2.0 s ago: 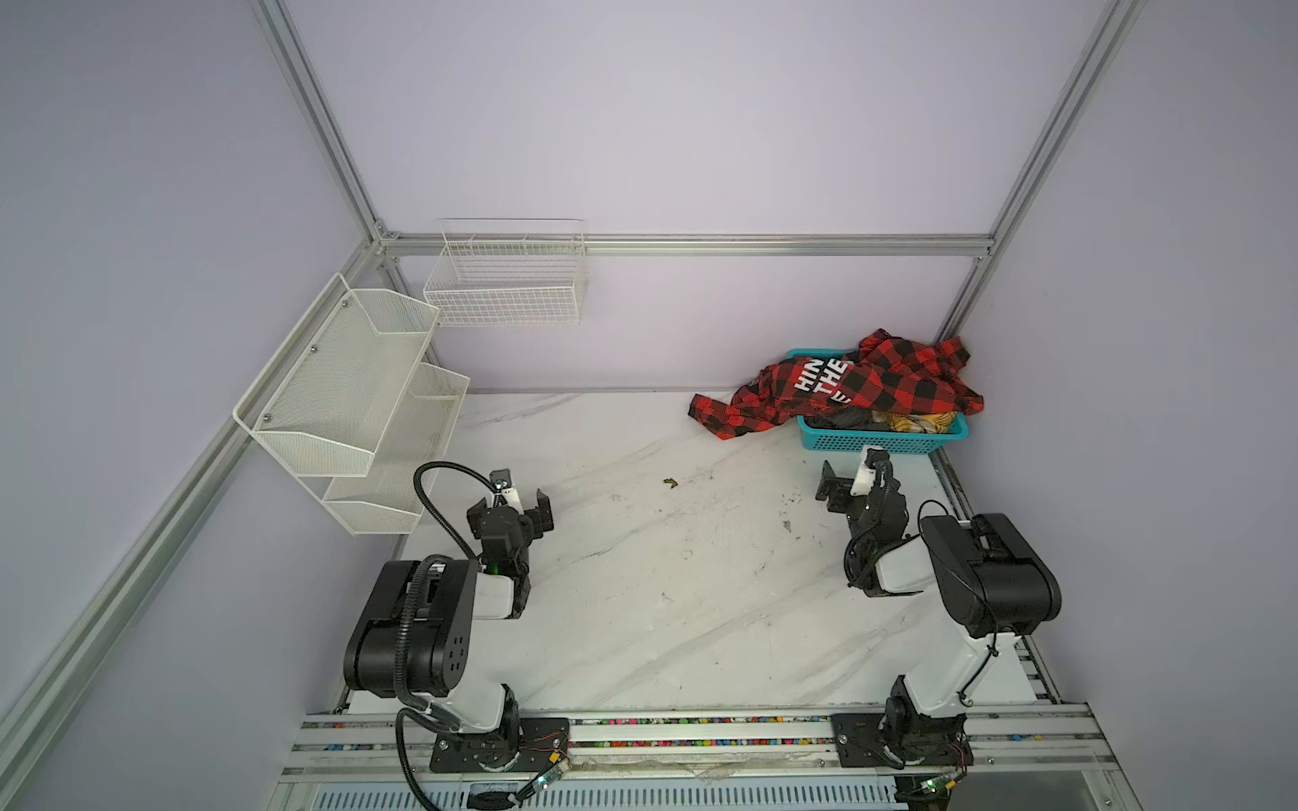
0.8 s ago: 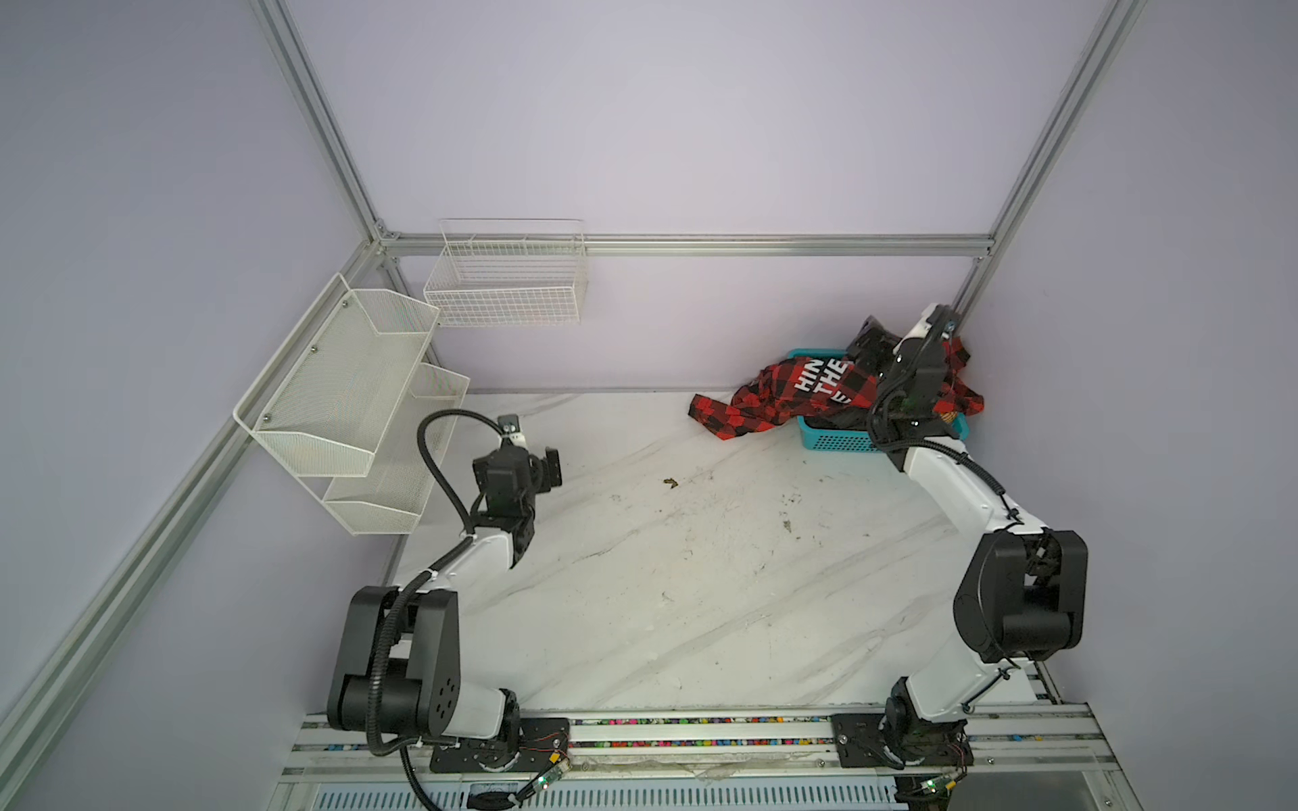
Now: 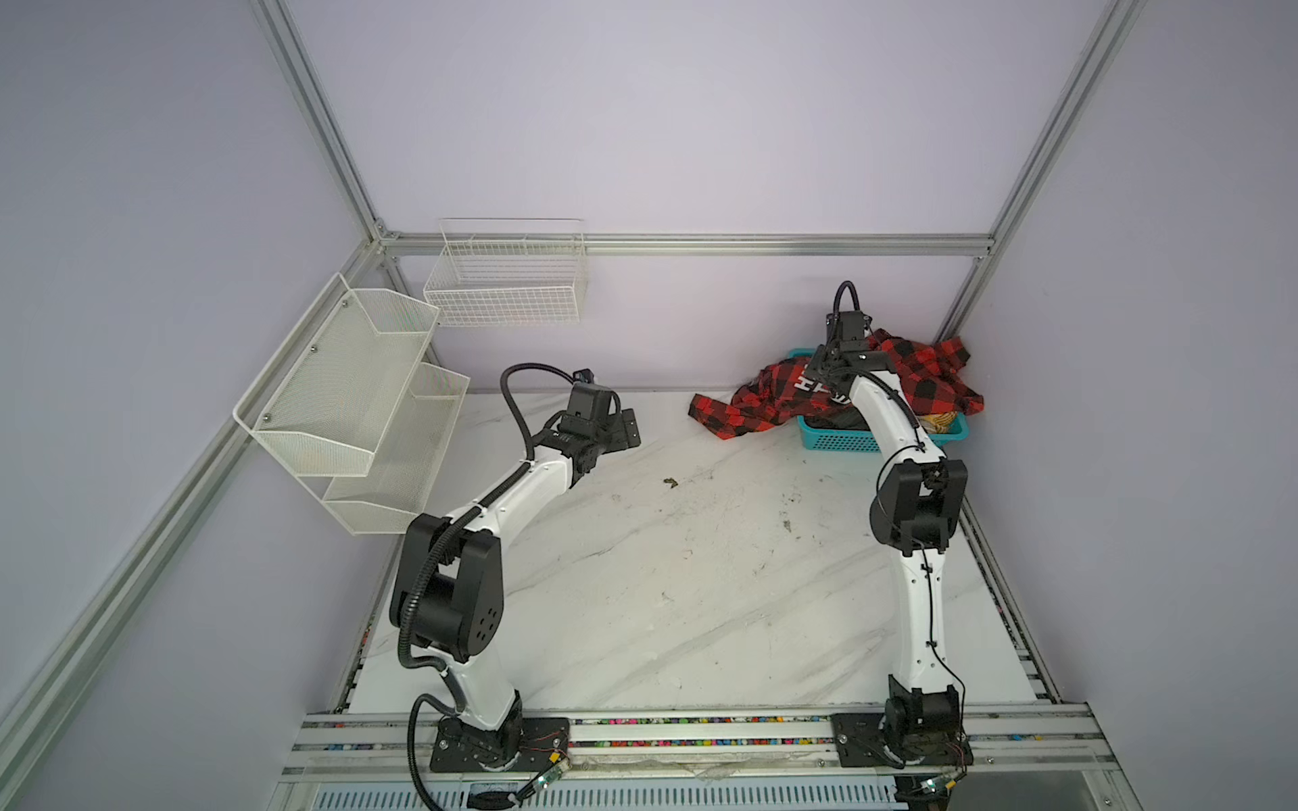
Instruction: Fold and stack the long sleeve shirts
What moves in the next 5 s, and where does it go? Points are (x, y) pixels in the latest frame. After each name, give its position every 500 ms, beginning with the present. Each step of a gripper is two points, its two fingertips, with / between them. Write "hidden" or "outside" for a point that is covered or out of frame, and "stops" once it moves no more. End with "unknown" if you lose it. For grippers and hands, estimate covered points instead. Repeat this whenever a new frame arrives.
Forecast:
red and black plaid shirt: (848, 381) (848, 381) (846, 383) (846, 383) (842, 379) (740, 434) (635, 528) (645, 549) (647, 547) (655, 536) (713, 518)
robot's left gripper: (587, 432)/(632, 423) (583, 429)/(625, 419) (584, 436)/(625, 422) (584, 446)/(627, 431) (583, 448)/(626, 434) (563, 444)/(603, 424) (540, 469)/(578, 446) (562, 528)/(600, 501) (555, 550)/(592, 520) stops
robot's right gripper: (815, 364)/(838, 375) (817, 374)/(817, 374) (827, 367)/(855, 379) (829, 389)/(848, 403) (836, 380)/(836, 380) (733, 365)/(734, 365) (686, 463)/(693, 464) (724, 479)/(761, 485) (645, 527)/(678, 520) (659, 551)/(679, 548) (688, 502)/(718, 501)

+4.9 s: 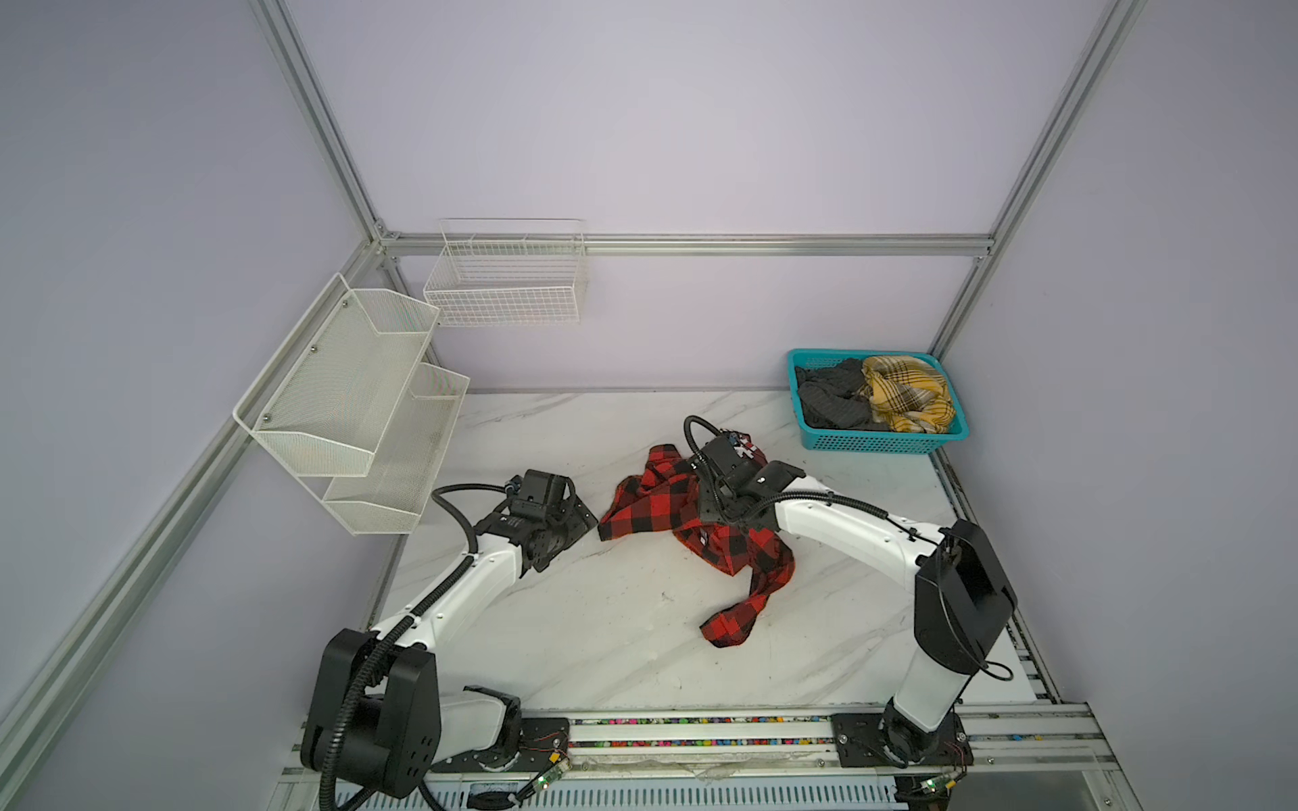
red and black plaid shirt: (712, 519) (717, 514) (720, 511) (724, 506) (705, 500) (691, 498) (690, 496) (697, 504) (704, 513) (710, 506) (722, 493)
robot's left gripper: (553, 546)/(587, 517) (565, 550)/(598, 522) (569, 548)/(602, 521) (572, 548)/(605, 521) (592, 524)/(622, 490) (595, 533)/(621, 496) (611, 546)/(634, 510) (608, 559)/(636, 526) (602, 561)/(628, 527) (599, 559)/(628, 527) (593, 554)/(624, 521)
robot's right gripper: (705, 503)/(732, 503) (657, 545)/(684, 539) (662, 554)/(691, 548) (689, 521)/(689, 521) (684, 461)/(684, 461) (680, 420)/(680, 420) (691, 397)/(691, 397) (779, 432)/(808, 445) (746, 503)/(777, 513) (742, 499)/(767, 510) (755, 492)/(756, 493)

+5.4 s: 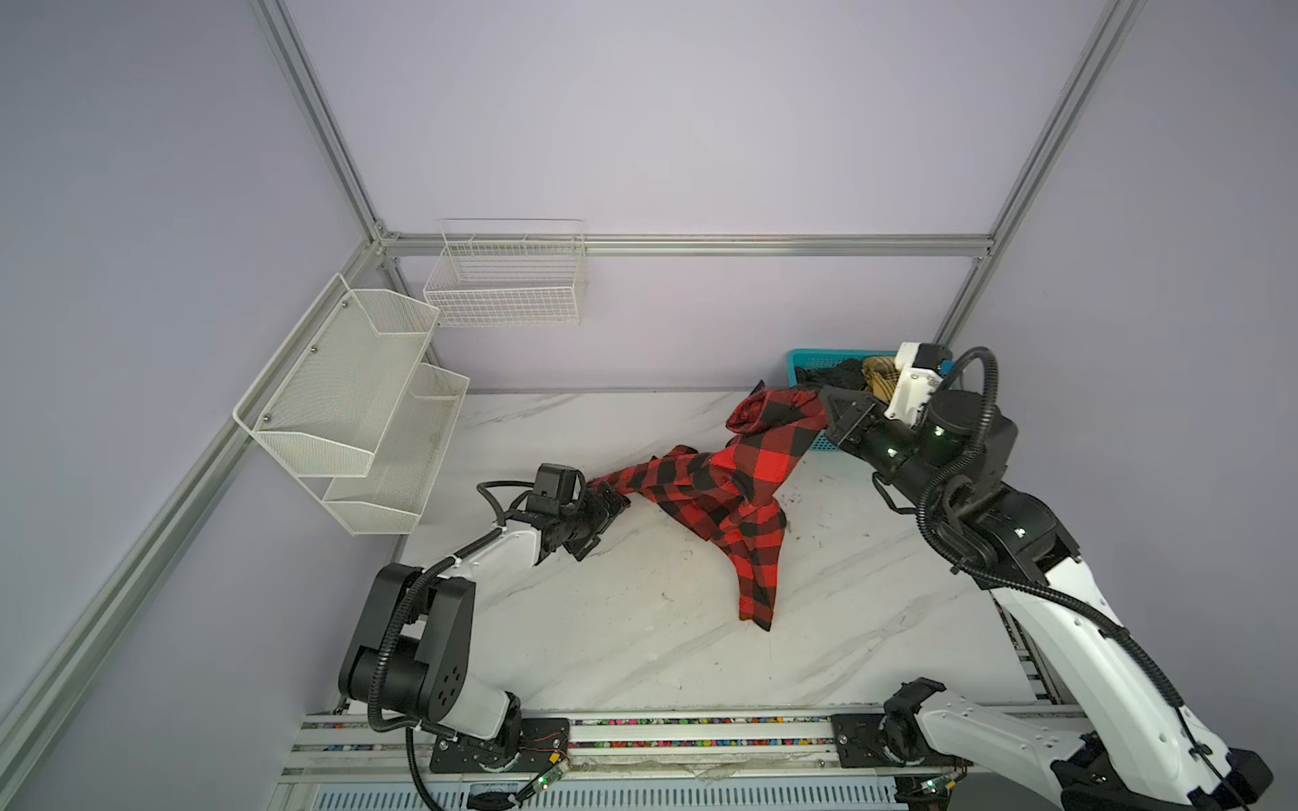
red and black plaid shirt: (732, 483) (732, 505) (731, 505) (730, 505) (721, 489) (679, 429) (654, 440) (643, 486) (645, 476) stops
robot's left gripper: (601, 536)/(628, 501) (611, 533)/(631, 492) (608, 533)/(624, 503) (603, 516)/(620, 488) (611, 496)/(611, 495) (498, 296)/(498, 295) (531, 511)/(531, 510) (541, 554)/(541, 553) (532, 504)/(533, 504) stops
robot's right gripper: (818, 393)/(818, 393) (797, 417)/(797, 417) (790, 420)/(790, 420) (790, 420)/(790, 420) (788, 422)/(788, 422) (797, 273)/(797, 273) (784, 447)/(784, 447) (781, 473)/(781, 473) (719, 429)/(748, 440) (766, 515)/(807, 529) (748, 533)/(772, 541)

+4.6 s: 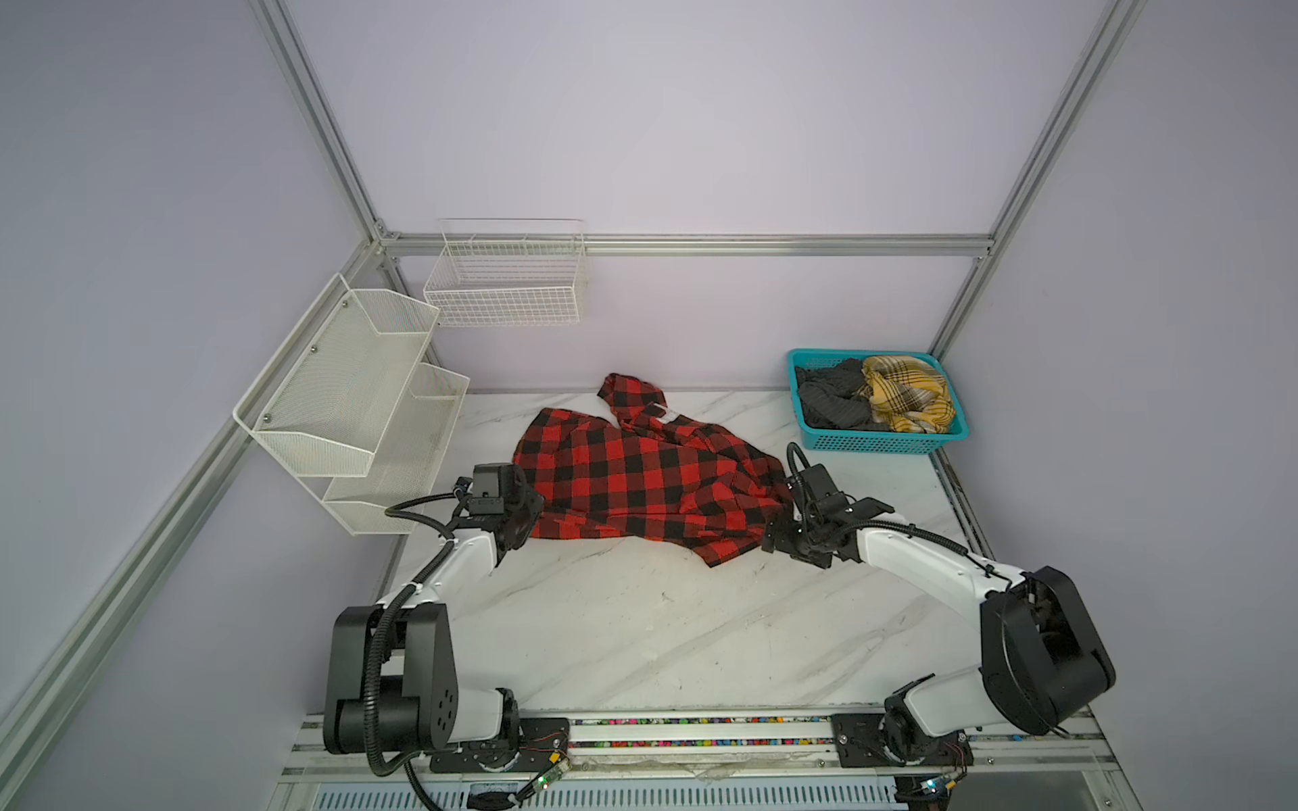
robot's left gripper: (532, 507)/(532, 506) (536, 511)/(537, 511) (544, 514)/(545, 513) (541, 529)/(541, 529) (542, 524)/(542, 523) (545, 518)/(545, 518) (547, 529)/(547, 529) (512, 564)/(513, 563) (518, 525)/(518, 524) stops
robot's right gripper: (763, 539)/(799, 550) (758, 530)/(760, 530) (732, 468)/(733, 468) (701, 462)/(727, 467) (652, 532)/(684, 524) (674, 539)/(675, 539) (680, 331)/(697, 340) (700, 451)/(732, 458) (697, 470)/(720, 474) (688, 471)/(705, 474) (692, 482)/(709, 485)

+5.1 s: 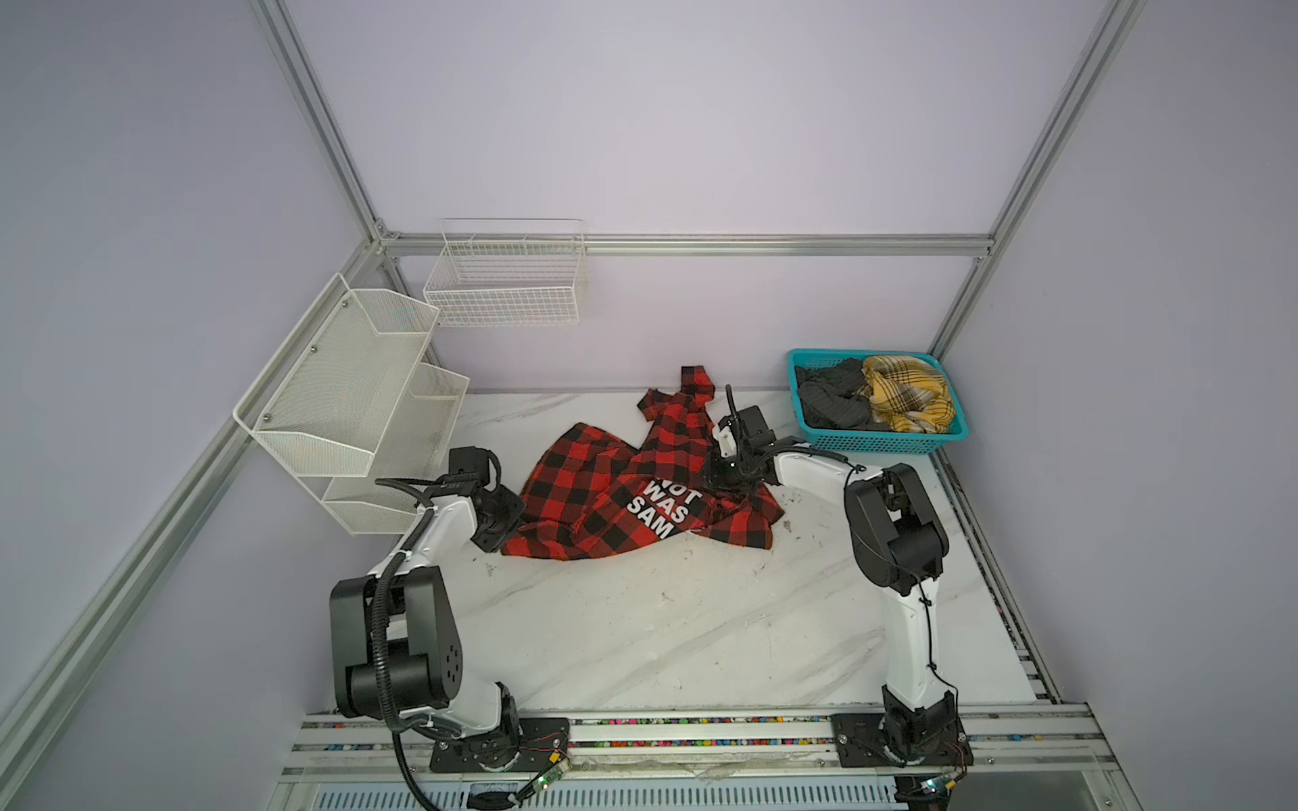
red and black plaid shirt: (651, 487) (647, 478) (677, 365) (623, 466) (629, 495) (655, 454) (651, 469) (638, 504) (635, 503) (694, 470) (669, 476)
robot's left gripper: (515, 524)/(516, 524) (511, 499)/(511, 499) (482, 355)/(482, 355) (537, 553)/(538, 552) (542, 618)/(543, 617) (575, 513)/(576, 512) (532, 538)/(533, 538) (537, 626)/(537, 626) (528, 605)/(529, 604) (573, 512)/(573, 511) (531, 562)/(532, 562)
robot's right gripper: (694, 480)/(706, 483) (689, 418)/(690, 418) (767, 238)/(767, 238) (783, 474)/(783, 474) (784, 535)/(784, 535) (814, 479)/(814, 479) (796, 497)/(796, 497) (803, 560)/(804, 560) (767, 530)/(767, 530) (824, 532)/(824, 532) (809, 515)/(809, 515)

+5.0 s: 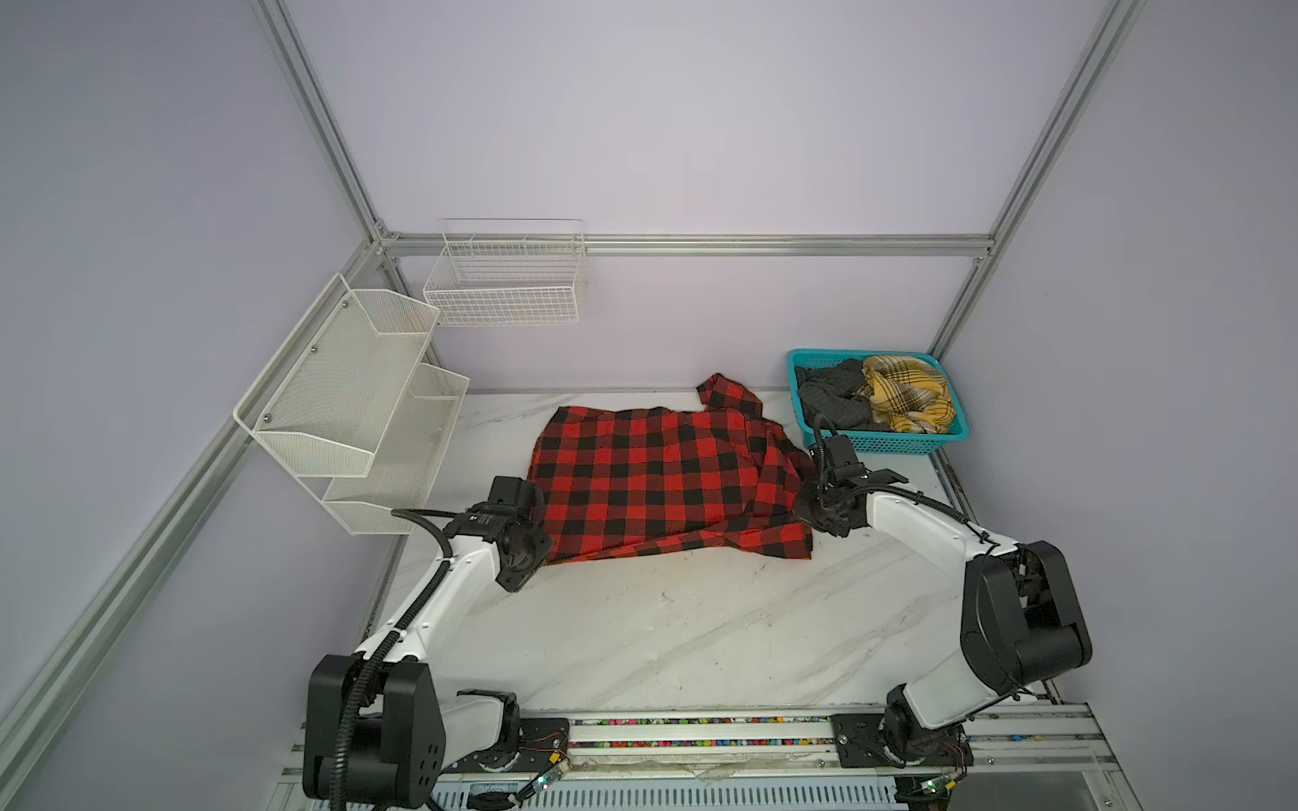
robot's left gripper: (531, 562)/(532, 562) (530, 608)/(531, 608) (529, 549)/(530, 549) (532, 538)/(532, 538) (521, 541)/(540, 524) (558, 508)/(566, 501) (568, 551)/(568, 551) (569, 552)/(569, 552) (569, 551)/(570, 551) (570, 534)/(590, 517) (608, 533)/(631, 512)
robot's right gripper: (809, 515)/(809, 515) (814, 546)/(814, 546) (807, 510)/(807, 510) (790, 503)/(790, 503) (772, 491)/(791, 497) (757, 431)/(783, 438) (767, 455)/(769, 455) (767, 409)/(769, 409) (737, 406)/(738, 406) (676, 466)/(701, 465) (696, 483)/(718, 486)

